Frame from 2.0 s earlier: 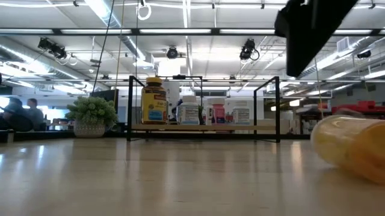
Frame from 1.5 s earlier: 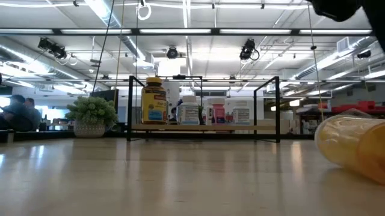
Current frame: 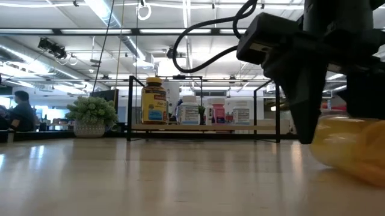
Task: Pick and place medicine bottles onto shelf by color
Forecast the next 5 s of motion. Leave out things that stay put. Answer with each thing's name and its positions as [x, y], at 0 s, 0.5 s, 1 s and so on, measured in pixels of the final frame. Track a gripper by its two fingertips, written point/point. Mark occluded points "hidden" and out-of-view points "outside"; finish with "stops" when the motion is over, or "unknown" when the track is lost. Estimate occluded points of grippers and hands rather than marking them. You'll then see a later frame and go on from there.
amber pill bottle: [355, 148] [356, 144] [318, 117] [280, 90] [256, 81] [252, 98] [251, 107] [252, 110] [254, 111] stops
robot's right gripper: [309, 141]/[359, 151] [316, 138]/[359, 148] [242, 94]/[275, 109] [241, 55]/[257, 54] [252, 73]/[269, 72] [241, 92]/[257, 91] [244, 98]/[259, 97] [247, 105]/[262, 104] [247, 107]/[263, 105] [243, 108]/[265, 106] [237, 100]/[260, 97]

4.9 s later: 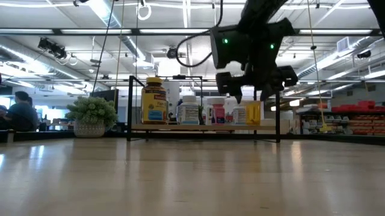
robot's right gripper: [239, 103]/[261, 101] [242, 82]/[264, 76] [265, 88]/[290, 82] [284, 79]/[290, 76] [273, 126]/[273, 126] [256, 100]/[256, 100] [259, 86]/[259, 86] [258, 91]/[258, 91] [257, 100]/[257, 100] [257, 101]/[257, 101] [255, 105]/[255, 105]

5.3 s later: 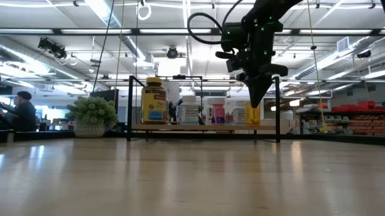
robot's left gripper: outside outside outside outside outside outside outside [95, 20]/[95, 20] [100, 39]/[100, 38] [100, 50]/[100, 48] [100, 54]/[100, 53]
robot's right gripper: [254, 108]/[254, 108] [254, 109]/[254, 109] [253, 108]/[253, 108] [240, 80]/[240, 80] [226, 43]/[226, 43] [237, 30]/[237, 30] [276, 32]/[276, 32] [303, 58]/[303, 58] [310, 77]/[310, 77] [307, 71]/[307, 71] [304, 75]/[304, 75]

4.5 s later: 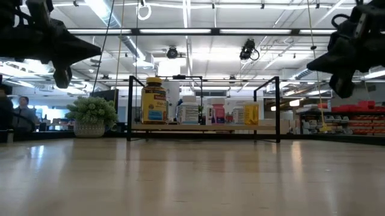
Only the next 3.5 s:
robot's right gripper: [307, 71]/[307, 71] [304, 75]/[304, 75] [295, 23]/[295, 23] outside outside stops

